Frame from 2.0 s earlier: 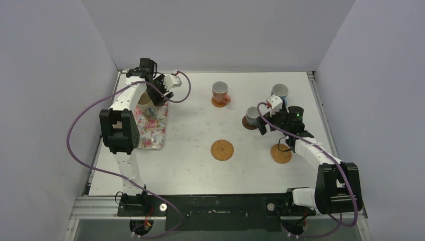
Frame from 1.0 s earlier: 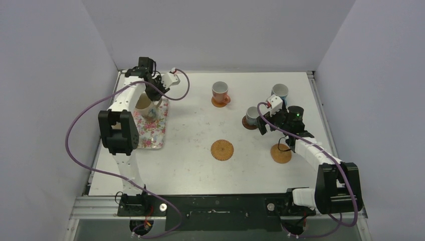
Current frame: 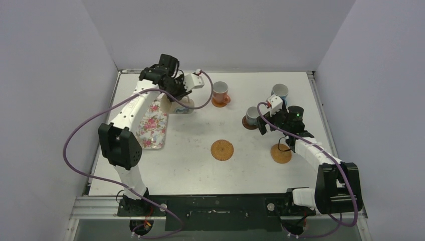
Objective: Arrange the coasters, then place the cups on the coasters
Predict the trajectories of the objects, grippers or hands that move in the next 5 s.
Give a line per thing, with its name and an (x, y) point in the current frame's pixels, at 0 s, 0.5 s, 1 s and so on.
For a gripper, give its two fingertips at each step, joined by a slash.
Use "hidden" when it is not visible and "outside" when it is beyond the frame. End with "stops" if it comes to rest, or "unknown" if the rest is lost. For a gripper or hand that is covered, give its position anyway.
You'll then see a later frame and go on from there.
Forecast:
cream mug with blue pattern: (177, 105) (179, 110) (189, 115) (193, 113) stops
robot's left gripper: (179, 96)/(180, 99) (185, 103)/(186, 107) (197, 110)/(197, 114) (203, 109)/(202, 118) (203, 101)/(202, 121) (170, 100)/(173, 123) (140, 119)/(140, 141) (135, 128)/(132, 148) (136, 130)/(135, 137) (138, 130)/(137, 133) (142, 124)/(141, 127)

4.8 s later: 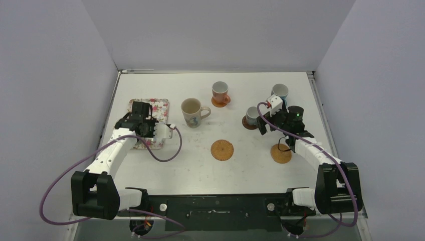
cream mug with red pattern: (129, 131) (132, 128) (144, 124) hidden (181, 135) stops
robot's left gripper: (140, 126)/(140, 129) (144, 123)/(144, 126) (158, 121)/(157, 124) (170, 130)/(169, 133) (181, 131)/(180, 134) (192, 133)/(191, 137) (196, 130)/(193, 141) (201, 124)/(197, 144) (186, 105)/(190, 127) (137, 104)/(154, 119) (134, 121)/(152, 131)
robot's right gripper: (256, 122)/(271, 111) (256, 122)/(271, 111) (256, 122)/(271, 111) (256, 122)/(271, 111) (256, 122)/(271, 111) (256, 122)/(271, 111) (256, 122)/(271, 111) (256, 122)/(271, 111) (257, 122)/(272, 110) (251, 114)/(264, 100) (216, 142)/(216, 123)

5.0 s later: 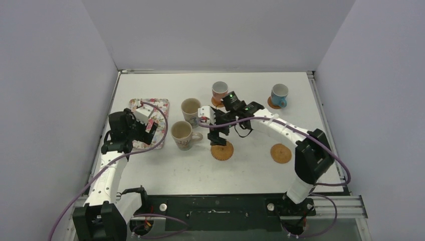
cream mug with red pattern: (183, 136) (183, 136) (183, 136) (183, 136) (182, 136) (183, 138) (185, 132) (190, 123) (208, 111) (228, 110) (238, 118)
robot's right gripper: (211, 144)/(210, 124) (198, 144)/(198, 127) (193, 146)/(194, 132) (190, 144)/(191, 132) (191, 139)/(191, 136) (192, 140)/(192, 137) (195, 136)/(195, 133) (198, 129)/(199, 126) (220, 113)/(221, 110) (238, 119)/(240, 115) (249, 127)/(250, 123)

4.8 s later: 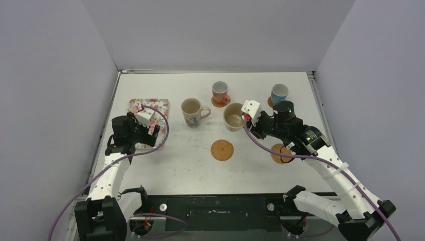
cream mug with red pattern: (235, 117) (243, 119) (249, 119) (257, 120) (275, 124) (290, 130) (292, 137) (291, 138) (292, 137) (291, 140) (288, 144)
robot's right gripper: (245, 126)/(246, 122) (253, 128)/(255, 124) (258, 128)/(261, 125) (277, 122)/(279, 120) (291, 130)/(294, 128) (296, 139)/(298, 136) (298, 146)/(300, 143) (297, 147)/(299, 145) (299, 145)/(301, 143) (295, 147)/(298, 145) (294, 152)/(296, 149)

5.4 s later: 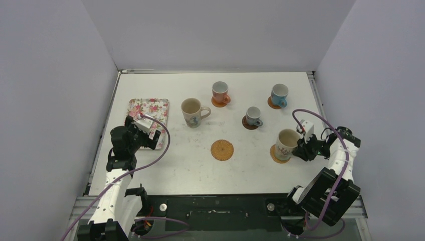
robot's right gripper: (293, 152)/(295, 149) (293, 152)/(295, 149) (292, 151)/(294, 149) (288, 157)/(295, 146) (293, 155)/(303, 139) (280, 137)/(288, 118) (230, 129)/(234, 110) (206, 119)/(210, 102) (201, 123)/(205, 107) (198, 119)/(202, 104) (199, 120)/(201, 113)

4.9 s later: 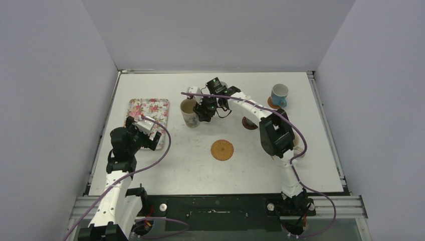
cream mug with blue pattern: (191, 113) (190, 113) (192, 111) (197, 110) (208, 118) (221, 133) (225, 136) (225, 138) stops
robot's right gripper: (199, 120)/(201, 113) (199, 118)/(200, 116) (202, 120)/(202, 117) (205, 115)/(206, 112) (219, 124)/(220, 121) (233, 140)/(234, 137) (236, 141)/(237, 138) (236, 143)/(236, 139) (235, 145)/(235, 142) stops

